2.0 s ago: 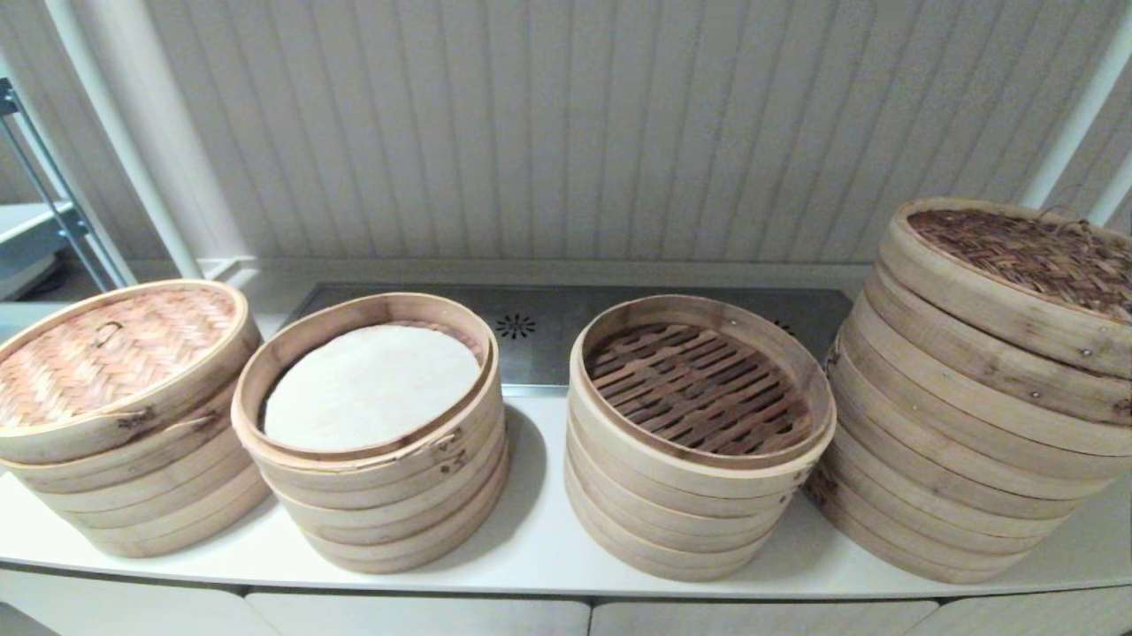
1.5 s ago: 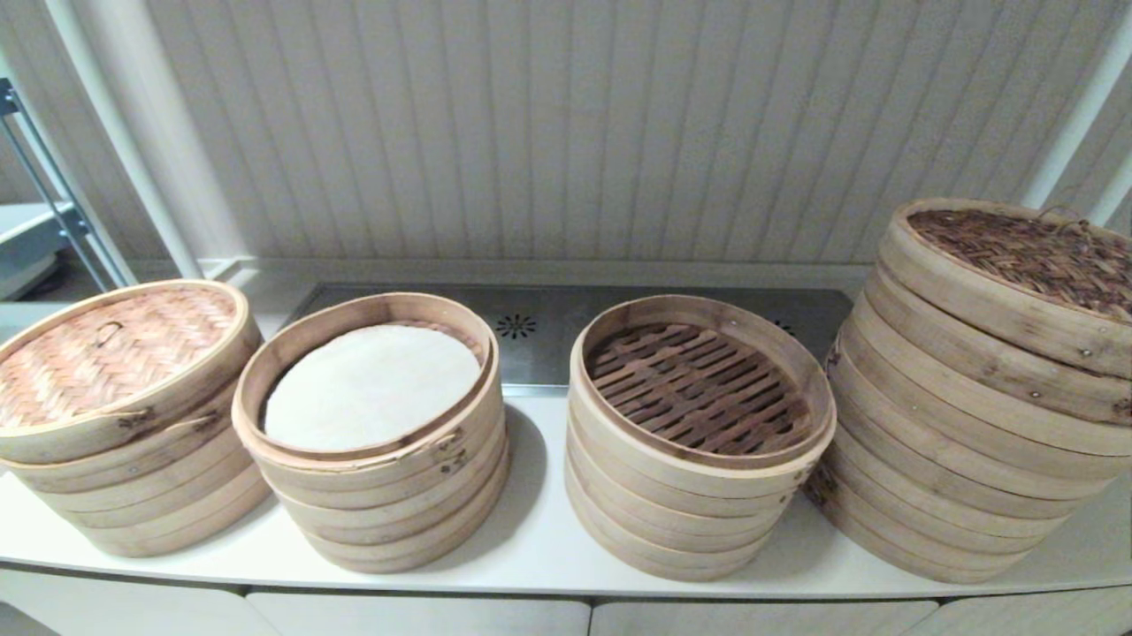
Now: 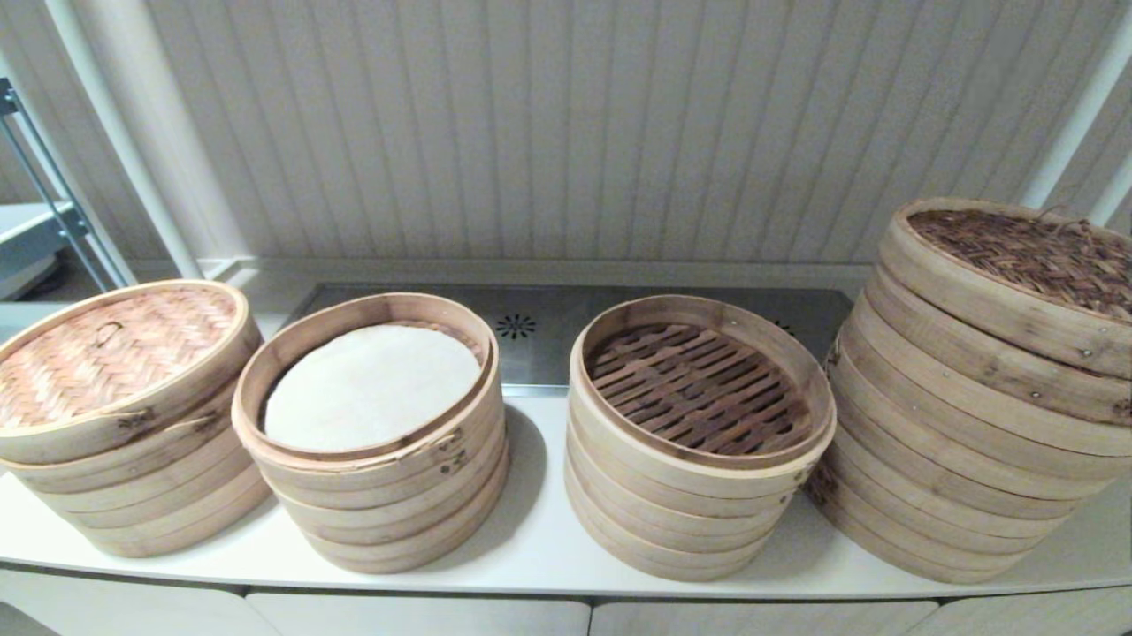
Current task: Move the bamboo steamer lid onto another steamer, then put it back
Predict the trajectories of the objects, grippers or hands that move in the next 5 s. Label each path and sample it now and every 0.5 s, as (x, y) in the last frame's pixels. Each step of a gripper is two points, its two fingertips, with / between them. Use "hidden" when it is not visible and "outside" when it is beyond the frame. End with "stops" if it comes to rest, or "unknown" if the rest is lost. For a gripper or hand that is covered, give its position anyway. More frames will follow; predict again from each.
dark brown woven bamboo steamer lid: (1029, 283) (1029, 283) (1029, 283) (1029, 283) (1029, 283) (1029, 283) (1029, 283) (1029, 283) (1031, 277) (1032, 268) (1034, 259)
robot's right gripper: outside outside outside outside outside (1130, 162)/outside (1058, 171)/outside (1009, 200)/(1115, 212) (1017, 217)/(1078, 225) (1037, 224)/(1043, 225) (1051, 189)/(1057, 190)

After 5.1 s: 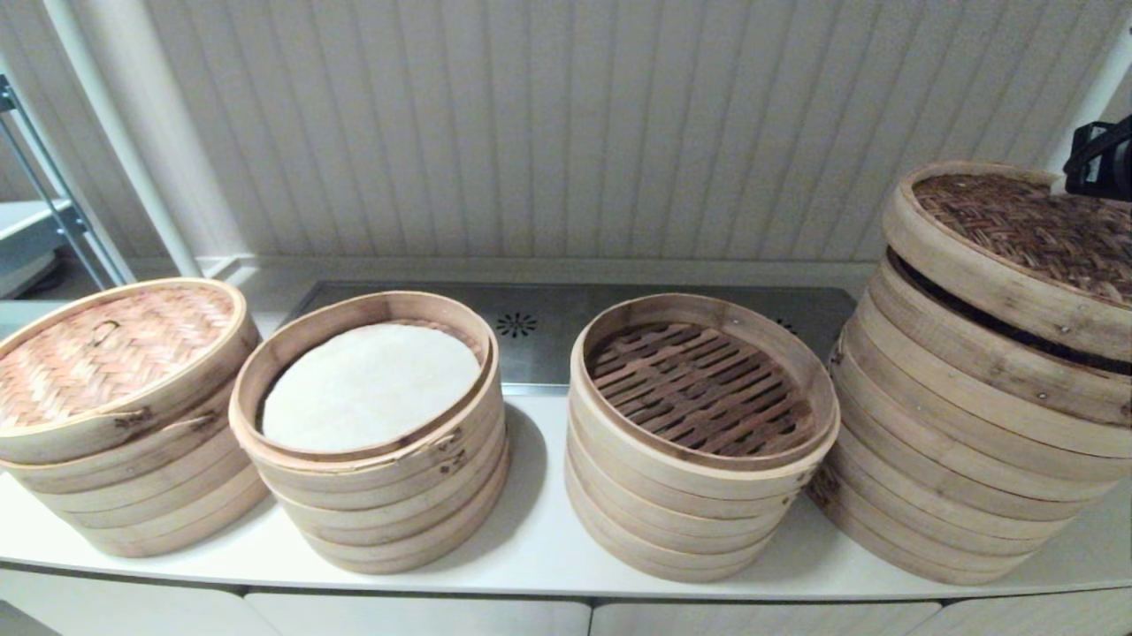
dark brown woven bamboo steamer lid: (1035, 256) (1013, 241) (946, 261) (867, 299) (800, 333) (754, 347) (730, 365) (724, 374) (719, 367) (714, 369) (713, 375)
robot's right gripper: (1053, 183)/(1060, 184) (1027, 158)/(1033, 158) (934, 151)/(940, 152) (824, 200)/(829, 200) (748, 239)/(753, 239) (716, 270)/(721, 269) (699, 286)/(703, 285) (698, 303)/(703, 302) (694, 292)/(699, 291) (691, 298)/(695, 297) (693, 305)/(697, 304)

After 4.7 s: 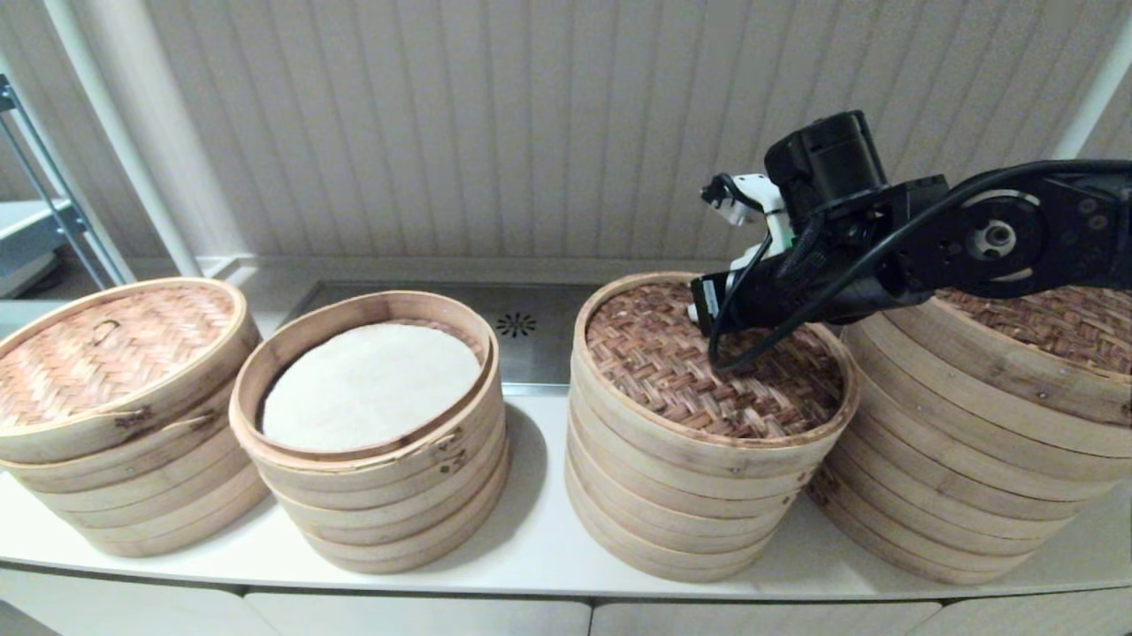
robot's left gripper: outside outside outside outside outside outside outside outside outside outside outside/(14, 328)
robot's right gripper: (693, 302)/(697, 302) (687, 306)/(714, 301) (699, 248)/(766, 241) (933, 205)/(1008, 202) outside outside outside outside outside stops

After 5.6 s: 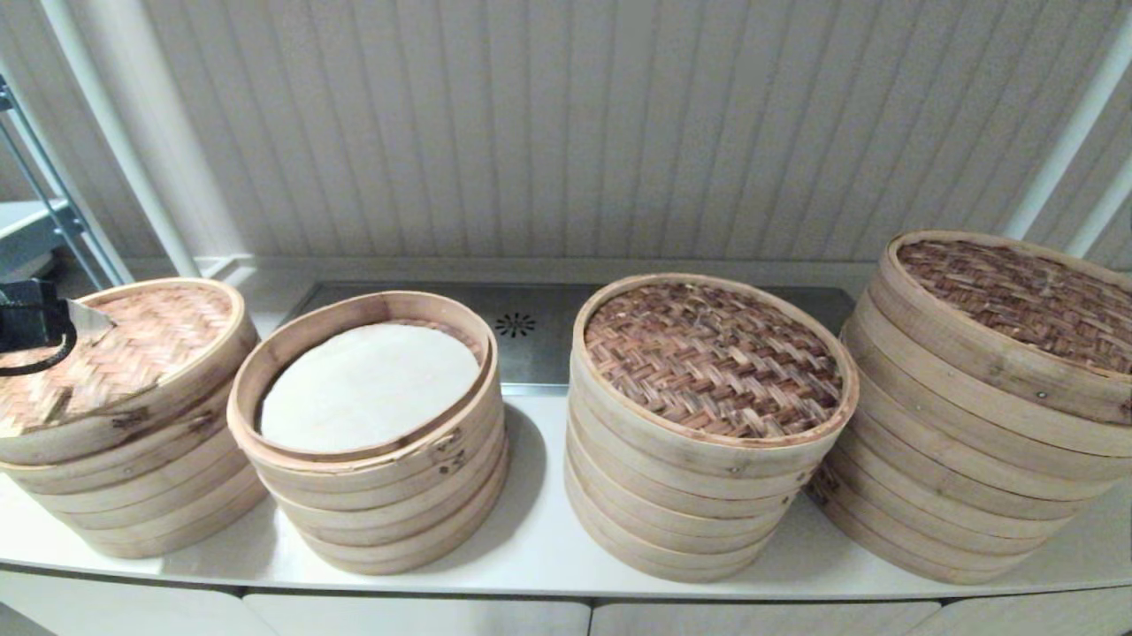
light woven bamboo steamer lid: (113, 371) (113, 371) (113, 371) (113, 371) (113, 371) (110, 370) (104, 369) (100, 359) (99, 347) (131, 325) (188, 307)
robot's left gripper: (10, 333)/(104, 321) (16, 310)/(123, 307) (56, 323)/(151, 319) (42, 330)/(141, 328) (58, 332)/(132, 330) (97, 337)/(99, 337) (96, 332)/(98, 332) (83, 309)/(85, 309) (72, 294)/(74, 294) (118, 272)/(120, 271) (177, 245)/(178, 245)

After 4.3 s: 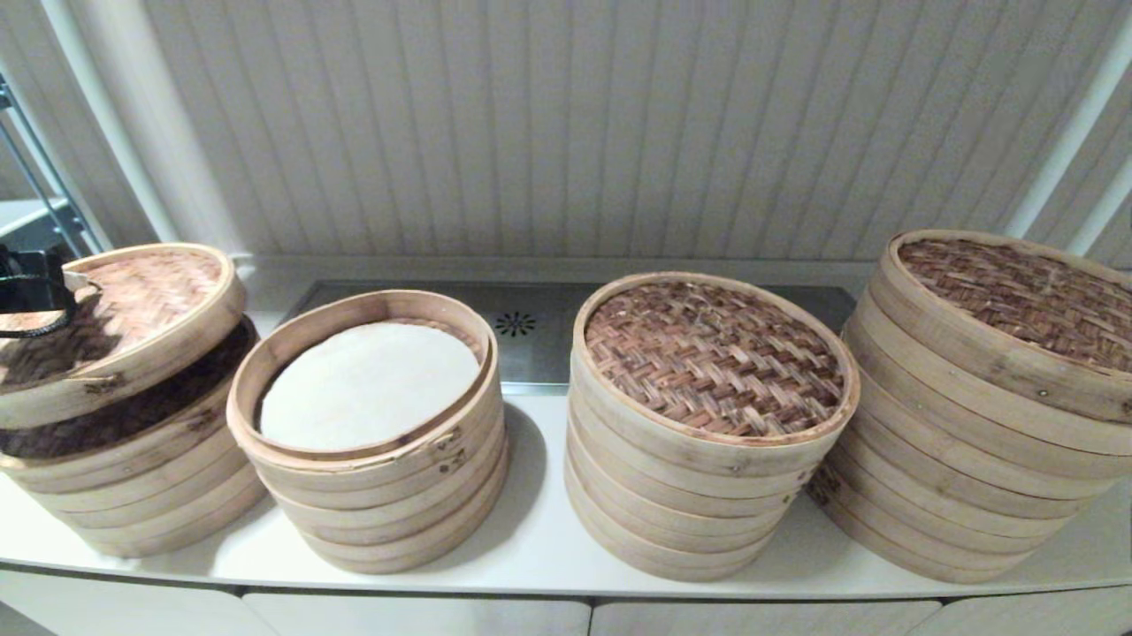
light woven bamboo steamer lid: (101, 337) (166, 311) (212, 303) (277, 337) (309, 355) stops
robot's left gripper: (82, 281)/(84, 280) (156, 253)/(158, 253) (213, 242)/(215, 242) (280, 264)/(282, 264) (321, 270)/(322, 270) (283, 274)/(301, 275) (255, 295)/(317, 295) (262, 312)/(336, 309) (268, 311)/(345, 300) (268, 316)/(311, 308) (286, 309)/(288, 309)

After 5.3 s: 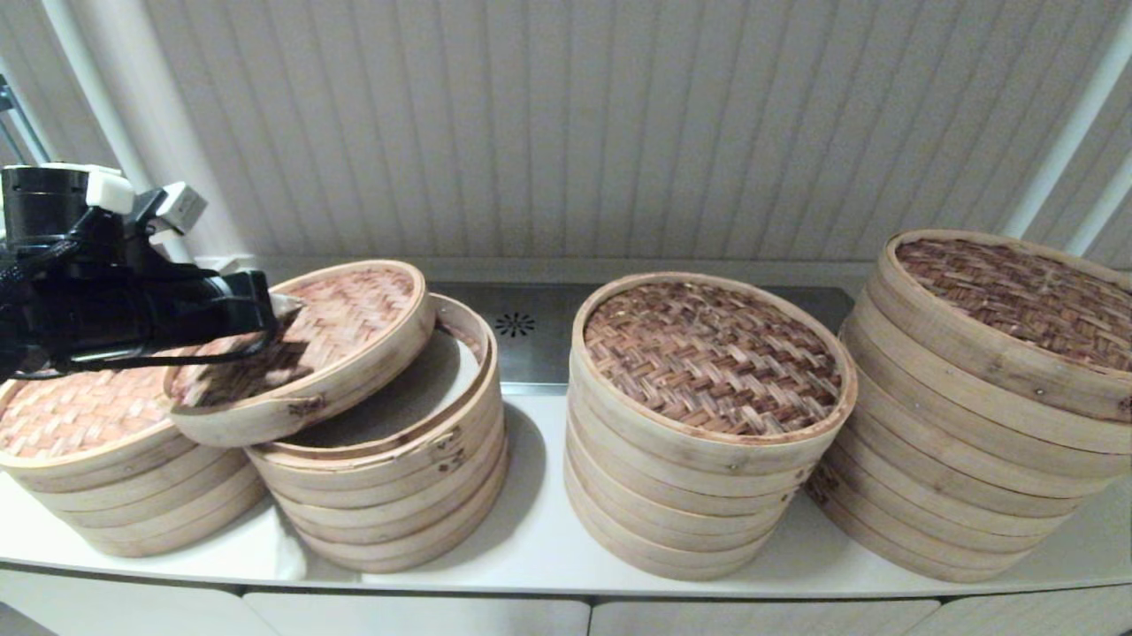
robot's left gripper: (284, 303)/(286, 303) (281, 282)/(283, 282) (274, 288)/(287, 286) (252, 301)/(307, 290) (260, 313)/(325, 293) (269, 311)/(317, 296) (292, 313)/(294, 312) (291, 304)/(292, 303) (282, 288)/(284, 287) (284, 278)/(285, 277) (310, 272)/(312, 271)

